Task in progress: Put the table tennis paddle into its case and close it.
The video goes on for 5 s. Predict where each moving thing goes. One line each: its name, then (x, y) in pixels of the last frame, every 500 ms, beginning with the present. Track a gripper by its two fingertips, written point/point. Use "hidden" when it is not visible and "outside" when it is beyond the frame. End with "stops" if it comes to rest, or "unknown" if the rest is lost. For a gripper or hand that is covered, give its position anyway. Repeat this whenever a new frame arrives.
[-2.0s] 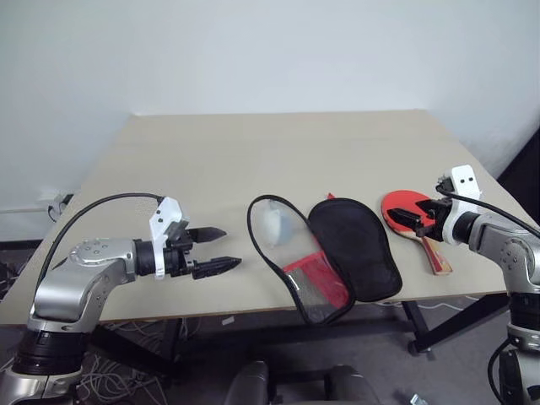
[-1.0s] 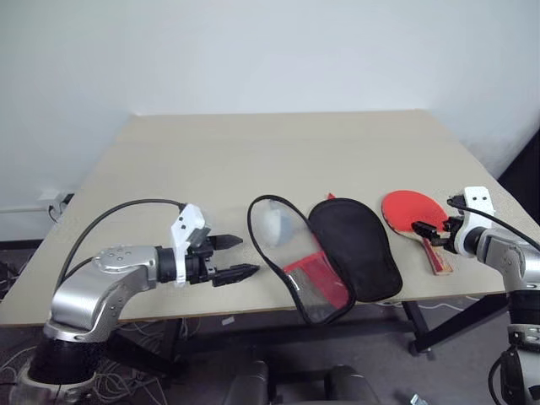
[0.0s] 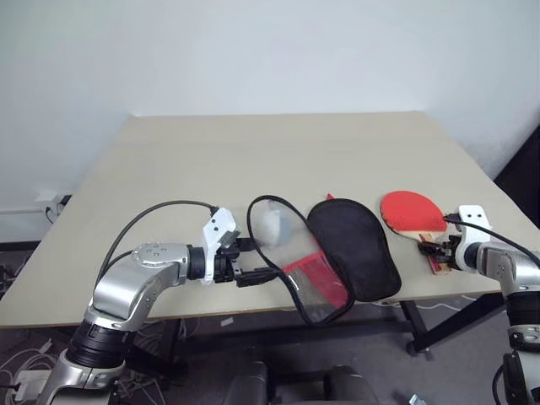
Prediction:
red table tennis paddle: (416, 223) (418, 219) (396, 219) (368, 224) (348, 234) (359, 234) (352, 235) (355, 228) stops
red and black paddle case: (326, 256) (326, 256) (326, 255) (327, 255) (327, 255) (329, 255) (329, 255) (332, 251) (332, 251) (339, 246) (354, 239)
left gripper: (280, 272)/(262, 243) (277, 274)/(260, 245) (278, 272)/(261, 243) (279, 269)/(262, 241) (279, 267)/(263, 239) (279, 267)/(264, 239) (278, 266)/(263, 237) (262, 260)/(247, 235) (258, 266)/(245, 241) (282, 257)/(277, 247) (338, 248)/(329, 238)
right gripper: (418, 246)/(439, 242) (423, 241)/(439, 239) (402, 242)/(418, 238) (375, 249)/(391, 244) (356, 260)/(372, 254) (369, 261)/(384, 255) (344, 260)/(367, 252) (348, 216)/(375, 212) (357, 197)/(382, 197) (381, 164)/(400, 170) (396, 150)/(415, 160)

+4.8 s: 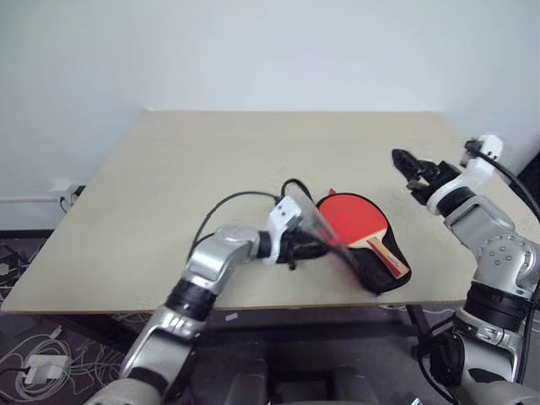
red and black paddle case: (351, 239) (359, 239) (363, 239) stops
left gripper: (329, 250)/(325, 242) (353, 244)/(336, 231) (364, 247)/(343, 234) (367, 250)/(347, 240) (359, 249)/(340, 238) (353, 244)/(335, 234) (360, 242)/(342, 232) (369, 272)/(358, 258) (376, 273)/(365, 261) (365, 262)/(355, 254) (353, 260)/(347, 254)
right gripper: (392, 150)/(412, 159) (402, 150)/(421, 163) (397, 159)/(420, 172) (402, 179)/(432, 183) (411, 192)/(443, 189) (409, 195)/(442, 191) (406, 194)/(439, 191) stops

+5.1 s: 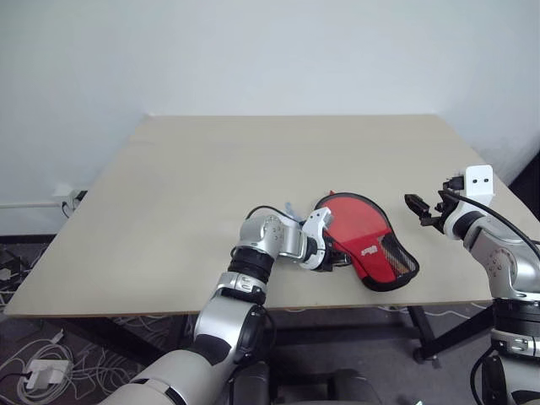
red table tennis paddle: (362, 231) (362, 231) (362, 231) (362, 231) (363, 231) (368, 252) (358, 267) (350, 272) stops
red and black paddle case: (364, 240) (364, 240) (366, 240) (365, 240) (366, 240) (370, 262) (359, 277) (351, 283) stops
blue and white plush zipper charm: (291, 221) (288, 222) (287, 223) (288, 224) (289, 224) (292, 231) (282, 233) (277, 234) (291, 224) stops
left gripper: (351, 261)/(346, 255) (354, 253)/(346, 247) (357, 238)/(347, 233) (360, 245)/(350, 240) (355, 249)/(350, 239) (356, 273)/(347, 259) (340, 286)/(331, 277) (330, 289)/(323, 282) (294, 265)/(284, 257) (284, 219)/(266, 205) (301, 231)/(286, 217)
right gripper: (404, 196)/(437, 192) (404, 197)/(436, 193) (403, 198)/(436, 195) (402, 200)/(435, 196) (401, 201)/(434, 196) (400, 200)/(432, 195) (398, 198)/(431, 194) (393, 200)/(426, 195) (356, 222)/(382, 211) (338, 241)/(350, 235) (336, 244)/(346, 239)

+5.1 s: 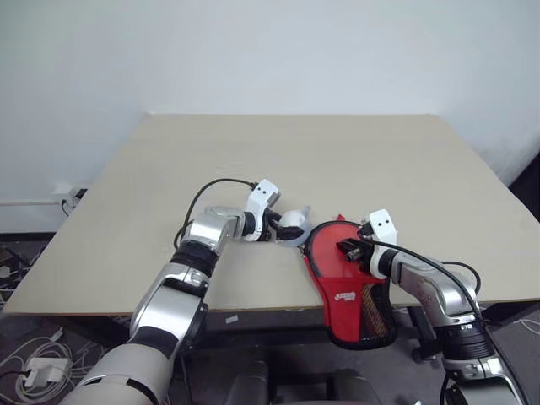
blue and white plush zipper charm: (293, 228) (294, 223) (294, 218) (293, 207) (308, 195) (336, 191) (349, 205) (353, 219) (346, 229) stops
left gripper: (304, 232)/(289, 219) (305, 222)/(289, 211) (301, 208)/(292, 203) (302, 198)/(294, 193) (320, 185)/(310, 181) (345, 186)/(335, 181) (359, 202)/(349, 195) (375, 209)/(363, 198) (380, 194)/(367, 186) (322, 237)/(318, 226) (342, 272)/(336, 256)
right gripper: (336, 245)/(346, 240) (334, 246)/(344, 240) (336, 247)/(346, 243) (335, 249)/(345, 245) (335, 251)/(345, 247) (334, 252)/(344, 248) (334, 253)/(344, 249) (335, 258)/(345, 254) (339, 256)/(350, 250) (345, 227)/(363, 216) (347, 217)/(367, 209)

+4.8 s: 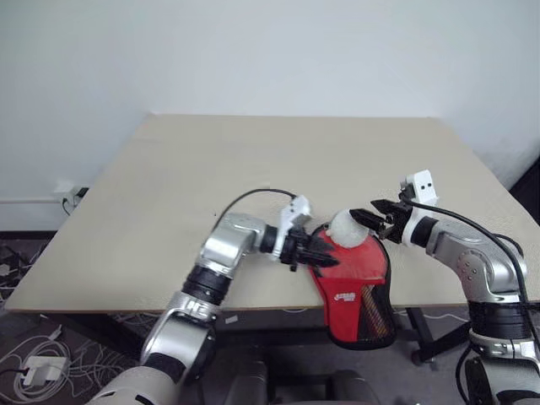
red table tennis paddle: (350, 272) (350, 272) (350, 272) (352, 272) (354, 272) (358, 272) (361, 274) (363, 275) stops
red and black paddle case: (351, 283) (351, 283) (351, 283) (353, 283) (355, 283) (358, 284) (361, 286) (363, 287) stops
blue and white plush zipper charm: (348, 229) (346, 230) (344, 229) (370, 218) (395, 221) (418, 251) (431, 293) (425, 333) (418, 372) (411, 394) (399, 379)
left gripper: (339, 262)/(333, 248) (345, 285)/(340, 268) (348, 276)/(342, 259) (349, 274)/(342, 258) (351, 272)/(343, 257) (355, 272)/(347, 257) (360, 272)/(351, 257) (362, 272)/(354, 257) (365, 272)/(356, 257) (363, 269)/(355, 255) (348, 257)/(341, 243)
right gripper: (349, 211)/(370, 202) (343, 226)/(361, 220) (341, 228)/(354, 223) (369, 218)/(381, 213) (397, 222)/(406, 215) (424, 251)/(431, 241) (442, 292)/(447, 280) (435, 329)/(439, 318) (429, 366)/(432, 357) (421, 380)/(423, 369) (403, 329)/(409, 311)

